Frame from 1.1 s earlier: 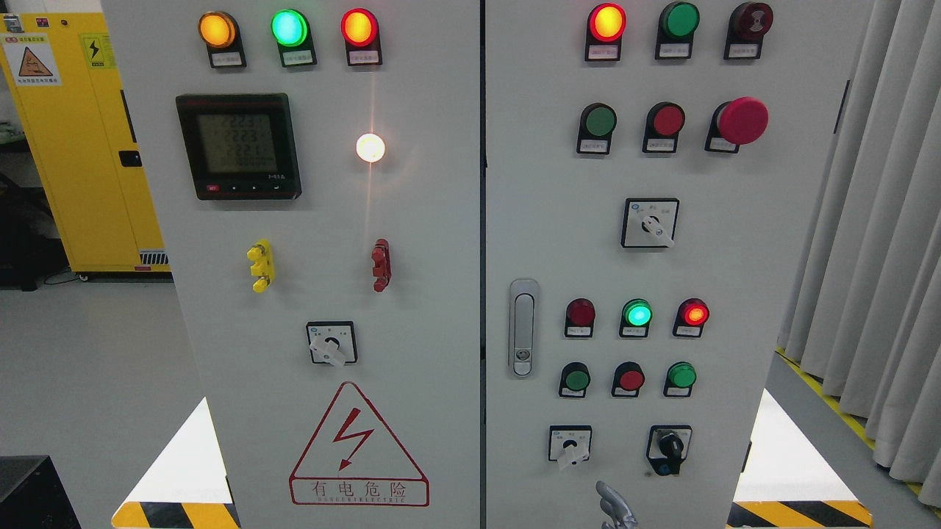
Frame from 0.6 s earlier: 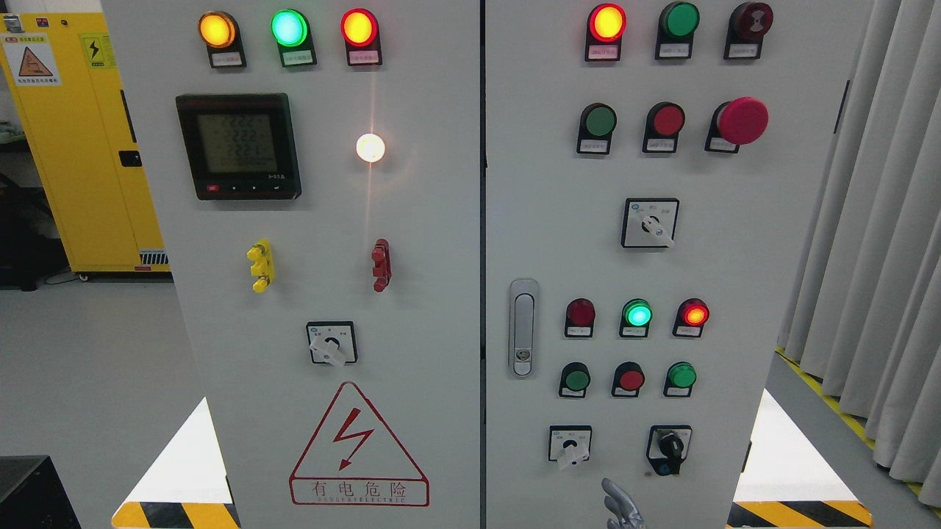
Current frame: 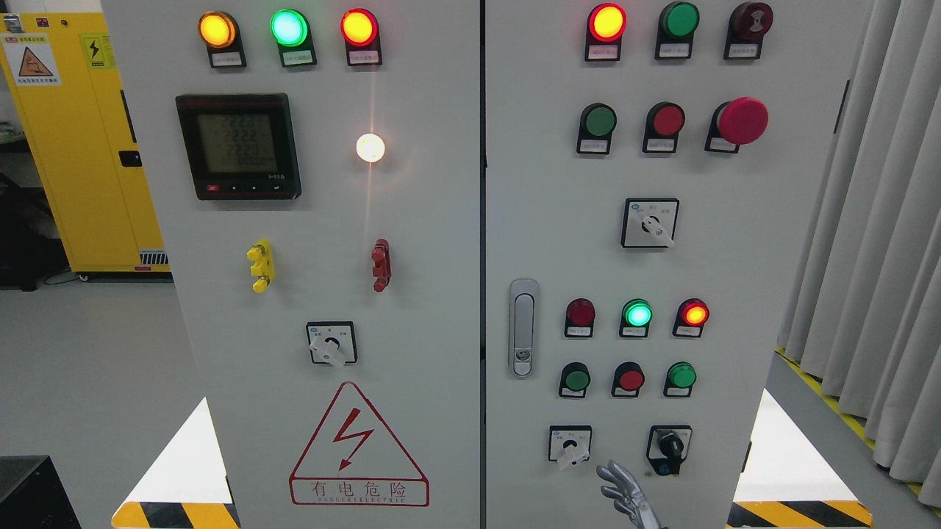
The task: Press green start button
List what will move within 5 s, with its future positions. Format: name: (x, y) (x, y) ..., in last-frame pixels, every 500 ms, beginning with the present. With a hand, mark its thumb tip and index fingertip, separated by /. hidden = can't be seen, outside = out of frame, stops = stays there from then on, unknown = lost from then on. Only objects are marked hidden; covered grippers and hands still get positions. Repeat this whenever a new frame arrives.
right robot hand: (584, 528)/(598, 469) (576, 527)/(589, 438) (581, 495)/(592, 409) (590, 469)/(598, 386) (590, 461)/(598, 381) (585, 459)/(593, 380) (577, 460)/(586, 383) (573, 459)/(581, 381) (570, 457)/(577, 381) (567, 457)/(579, 379) (565, 457)/(584, 377)

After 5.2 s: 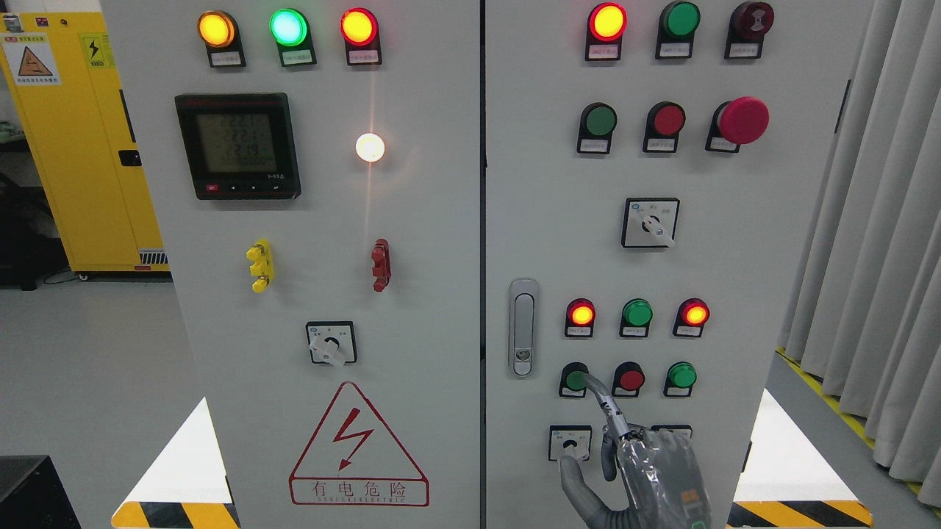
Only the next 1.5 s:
right robot hand: (565, 457)/(585, 376) (574, 471)/(595, 387) (582, 484)/(604, 397) (590, 495)/(612, 406)

